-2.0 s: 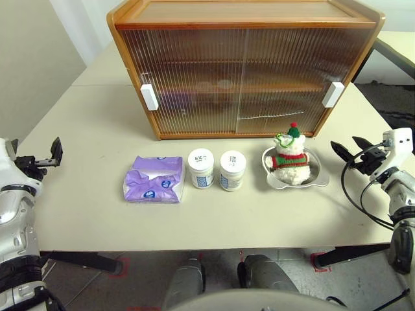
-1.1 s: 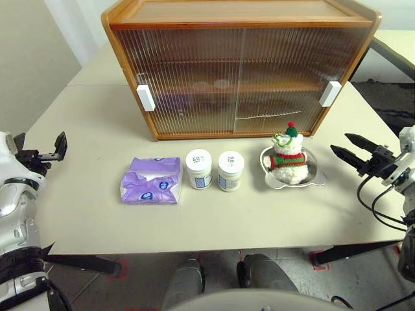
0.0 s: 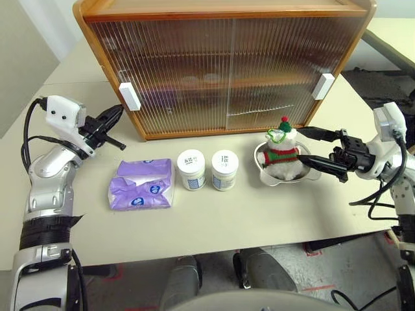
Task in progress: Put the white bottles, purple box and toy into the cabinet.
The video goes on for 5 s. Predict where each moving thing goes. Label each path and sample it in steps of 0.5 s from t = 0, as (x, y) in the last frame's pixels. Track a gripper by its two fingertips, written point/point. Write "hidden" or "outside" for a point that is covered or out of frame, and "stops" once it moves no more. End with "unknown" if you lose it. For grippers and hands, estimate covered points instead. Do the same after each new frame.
ribbed glass sliding door: (173, 76) (185, 75) (184, 77) (184, 78) (184, 78) (185, 77) (181, 78) (183, 78) (185, 77) (194, 76) (211, 76)
left gripper: (121, 104)/(123, 106) (137, 102)/(140, 104) (145, 101)/(147, 103) (135, 99)/(138, 101) (131, 96)/(133, 98) (141, 94)/(144, 96) (141, 101)/(143, 102) (132, 98)/(135, 100) (134, 92)/(136, 94) (143, 91)/(145, 93) (163, 92)/(165, 94)
right gripper: (296, 156)/(296, 130) (296, 156)/(296, 129) (295, 156)/(294, 128) (298, 154)/(294, 127) (296, 156)/(293, 127) (296, 156)/(293, 128) (295, 156)/(293, 128) (295, 156)/(294, 128) (295, 156)/(294, 127) (295, 154)/(295, 126) (296, 145)/(300, 117)

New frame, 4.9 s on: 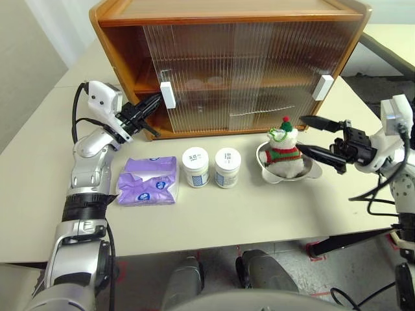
ribbed glass sliding door: (208, 76) (223, 75) (238, 73) (251, 72) (259, 70) (256, 70) (252, 71) (252, 73) (252, 75) (253, 75) (255, 77)
purple tissue pack: (148, 181) (147, 181) (146, 182) (144, 183) (144, 183) (140, 186) (137, 188) (137, 187) (135, 179) (129, 161) (126, 117)
white bottle: (196, 167) (195, 167) (194, 167) (192, 167) (192, 167) (189, 168) (186, 169) stops
white bottle: (228, 168) (227, 167) (226, 167) (224, 166) (224, 166) (221, 166) (218, 167) stops
left gripper: (160, 93)/(162, 95) (176, 91)/(178, 93) (192, 90)/(194, 92) (204, 89)/(206, 92) (211, 88)/(213, 90) (185, 94)/(198, 107) (131, 129)/(151, 139) (122, 175)/(134, 177) (128, 185)/(132, 182) (116, 168)/(118, 165) (113, 128)/(115, 124)
right gripper: (296, 145)/(300, 117) (296, 142)/(300, 117) (296, 140)/(301, 116) (298, 140)/(303, 117) (298, 142)/(303, 118) (294, 145)/(299, 120) (291, 148)/(294, 121) (289, 152)/(290, 122) (286, 157)/(286, 126) stops

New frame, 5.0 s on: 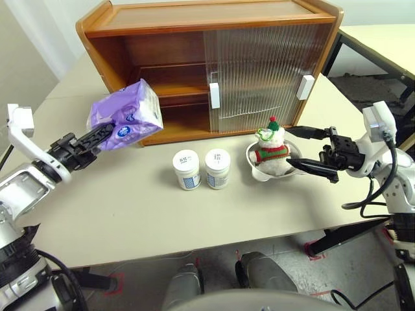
purple tissue pack: (126, 117) (144, 93) (154, 74) (157, 62) (163, 65) (167, 67) (175, 66) (173, 65) (168, 64) (162, 63) (155, 61)
left gripper: (113, 128)/(115, 124) (131, 105)/(132, 101) (142, 85)/(143, 82) (145, 70)/(147, 67) (150, 70)/(154, 61) (147, 76)/(156, 64) (141, 88)/(161, 88) (161, 84)/(169, 85) (167, 78)/(172, 79) (164, 71)/(171, 74) (160, 65)/(171, 68)
right gripper: (286, 159)/(285, 129) (284, 159)/(283, 129) (281, 159)/(282, 129) (279, 160)/(280, 129) (277, 162)/(278, 131) (275, 164)/(276, 133) (275, 163)/(275, 132) (274, 165)/(275, 134) (275, 166)/(277, 135) stops

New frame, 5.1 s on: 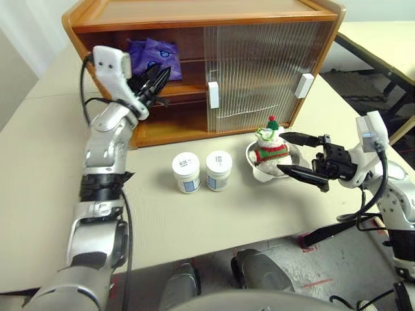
white bottle: (187, 172) (188, 172) (185, 172) (183, 172) (184, 172) (185, 170) (171, 152) (164, 138) (165, 124) (167, 118) (168, 115)
left gripper: (160, 64)/(171, 67) (149, 106)/(168, 125) (159, 157)/(171, 183) (173, 176)/(184, 201) (181, 168)/(198, 191) (184, 169)/(200, 186) (169, 152)/(188, 164) (160, 139)/(181, 147) (159, 126)/(181, 133) (160, 121)/(182, 126) (161, 118)/(182, 123)
right gripper: (277, 165)/(279, 135) (275, 161)/(276, 130) (275, 162)/(276, 131) (275, 161)/(275, 130) (275, 160)/(275, 130) (274, 159)/(275, 130) (272, 160)/(272, 130) (271, 160)/(271, 130) (269, 160)/(270, 130) (266, 158)/(268, 128) (260, 158)/(264, 129)

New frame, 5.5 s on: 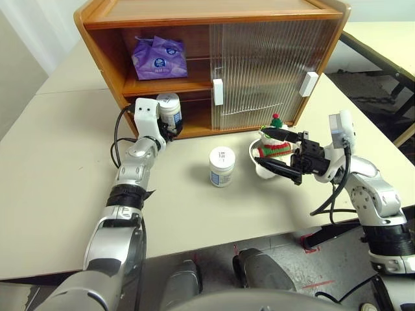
white bottle: (170, 112) (174, 112) (176, 110) (174, 110) (174, 110) (176, 109) (176, 109) (177, 108) (182, 108) (182, 106) (184, 105)
left gripper: (162, 115)/(182, 119) (166, 116)/(186, 121) (167, 114)/(188, 119) (158, 115)/(189, 121) (149, 119)/(180, 123) (160, 121)/(163, 121) (161, 116)/(165, 116) (162, 115)/(165, 115) (169, 116)/(172, 117) (173, 113)/(176, 115) (169, 112)/(172, 113)

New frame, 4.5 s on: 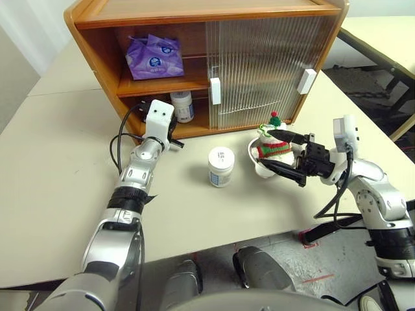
ribbed glass sliding door: (257, 70) (259, 71) (254, 70) (245, 70) (237, 70) (234, 71) (240, 72) (246, 73) stops
purple tissue pack: (155, 58) (158, 58) (152, 59) (142, 61) (134, 64) (132, 65) (139, 65) (146, 64) stops
white bottle: (182, 106) (184, 105) (180, 106) (177, 107) (182, 106) (186, 106) (191, 106) (196, 106) stops
white bottle: (221, 167) (222, 167) (219, 167) (214, 166) (208, 166) (207, 166) (210, 167) (214, 168) (215, 167) (216, 167) (199, 155)
left gripper: (173, 113)/(176, 115) (169, 112)/(172, 113) (168, 111)/(171, 112) (169, 112)/(172, 113) (173, 111)/(177, 112) (174, 122)/(179, 127) (184, 143)/(192, 157) (195, 164)/(206, 187) (208, 166)/(220, 189) (214, 165)/(228, 185) (196, 153)/(212, 168)
right gripper: (258, 159)/(267, 132) (258, 159)/(267, 131) (259, 158)/(268, 130) (264, 156)/(273, 129) (265, 156)/(274, 128) (266, 156)/(274, 127) (268, 157)/(273, 127) (270, 157)/(272, 126) (268, 156)/(272, 126) (268, 156)/(272, 126) (268, 162)/(268, 131)

